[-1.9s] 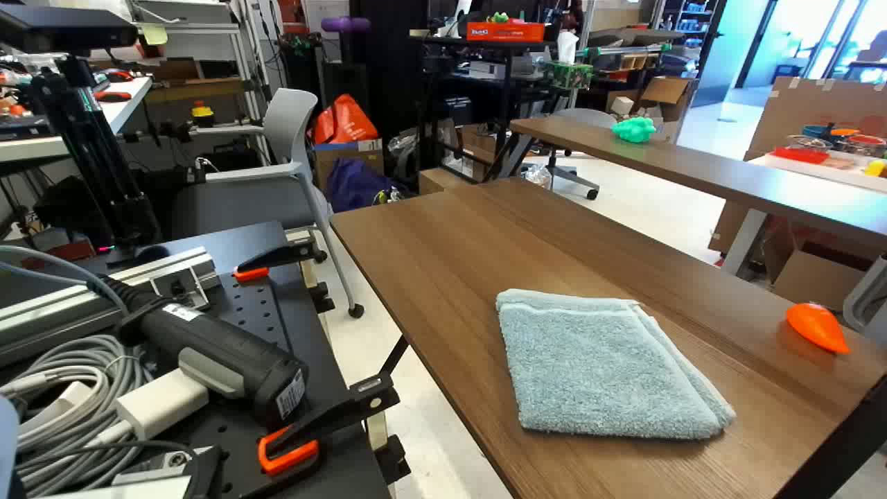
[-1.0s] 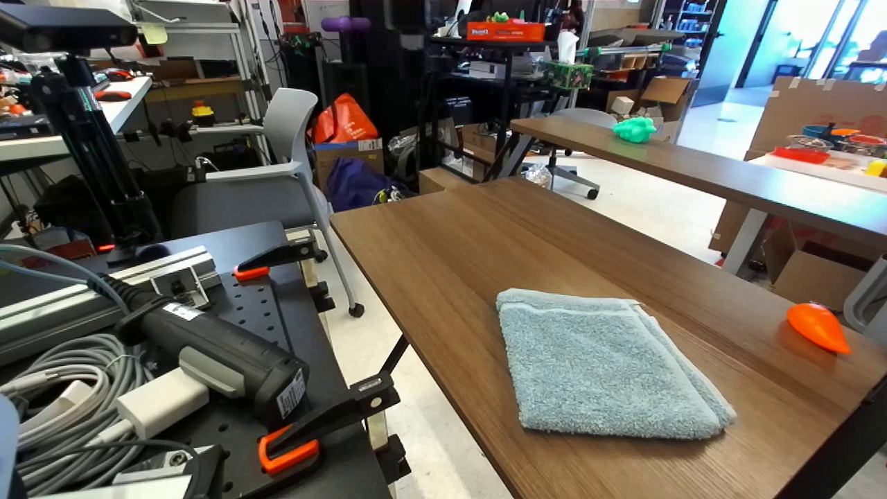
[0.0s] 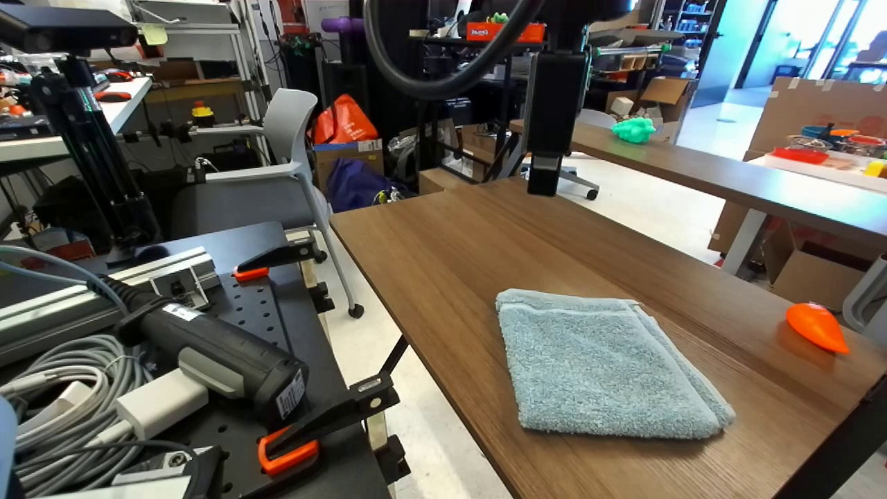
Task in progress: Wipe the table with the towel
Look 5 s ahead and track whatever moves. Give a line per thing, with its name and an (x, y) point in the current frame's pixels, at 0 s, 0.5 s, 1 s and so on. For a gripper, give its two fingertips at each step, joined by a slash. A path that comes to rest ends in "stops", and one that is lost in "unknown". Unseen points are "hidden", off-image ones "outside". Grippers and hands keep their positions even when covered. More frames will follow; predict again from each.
light blue towel: (601, 367) (601, 367) (601, 367) (601, 367) (601, 367) (632, 389) (647, 402) (605, 379) (562, 356) (555, 340) (621, 335)
gripper: (542, 191)/(551, 148) (616, 369)/(623, 315) (636, 463)/(639, 392) (659, 435)/(665, 360) (550, 353)/(580, 305) (553, 369)/(590, 324) (577, 393)/(615, 344) (566, 397)/(604, 349) (502, 402)/(530, 350) (490, 337)/(519, 301) (554, 327)/(597, 303)

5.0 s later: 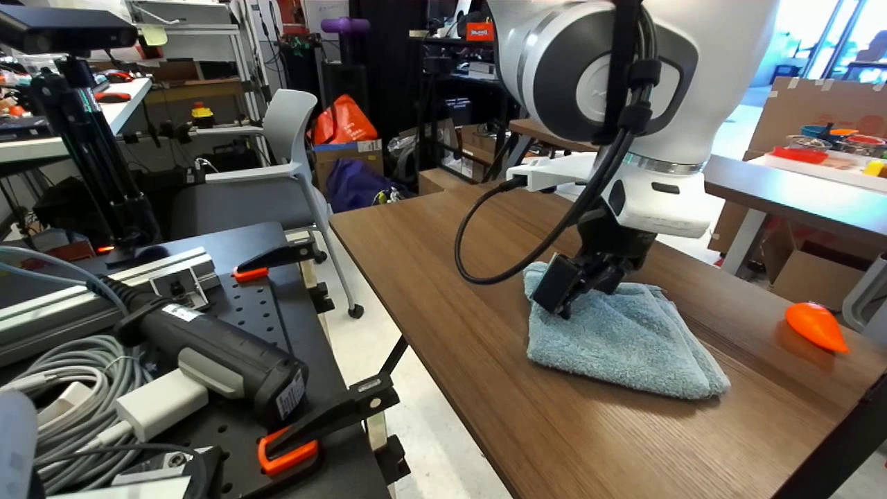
light blue towel: (621, 335) (532, 264) (485, 256) (479, 255) (469, 242) (425, 222) (397, 210) (396, 220) (396, 231) (399, 238) (395, 239)
brown wooden table: (589, 312) (589, 312) (589, 312) (589, 312) (589, 312) (589, 312) (591, 313) (599, 321) (609, 330) (617, 337) (617, 337)
orange toy carrot: (818, 327) (818, 327) (818, 327) (818, 327) (818, 327) (818, 327) (820, 328) (846, 339) (872, 350) (886, 355) (886, 355)
green toy: hidden (633, 130) (633, 130) (633, 130) (633, 130) (633, 130) (634, 130) (642, 133) (651, 136) (658, 139) (658, 139)
gripper: (554, 327)/(597, 303) (486, 270)/(518, 253) (439, 269)/(462, 248) (438, 268)/(460, 246) (432, 258)/(454, 238) (378, 228)/(394, 210) (366, 228)/(381, 212) (360, 234)/(379, 219) (355, 252)/(380, 237) (356, 255)/(380, 236) (356, 245)/(378, 231)

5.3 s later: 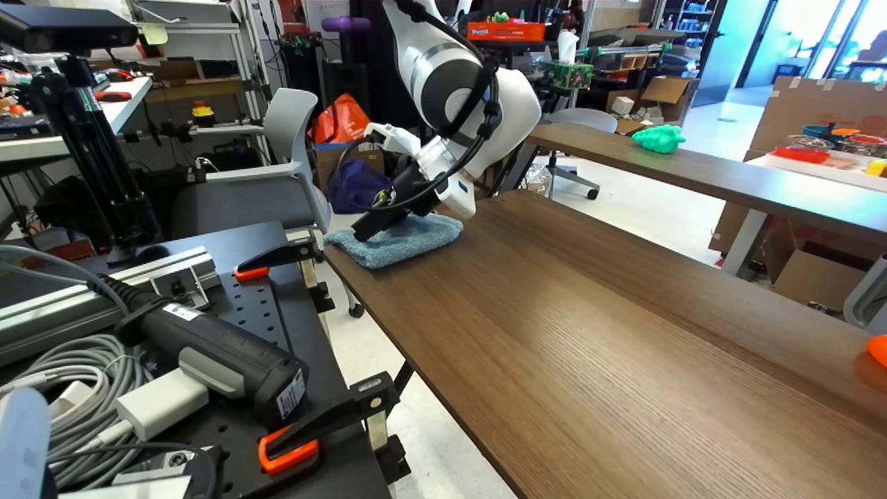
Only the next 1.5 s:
gripper: (349, 248)/(370, 237) (347, 247)/(368, 236) (357, 222)/(376, 210) (356, 192)/(378, 179)

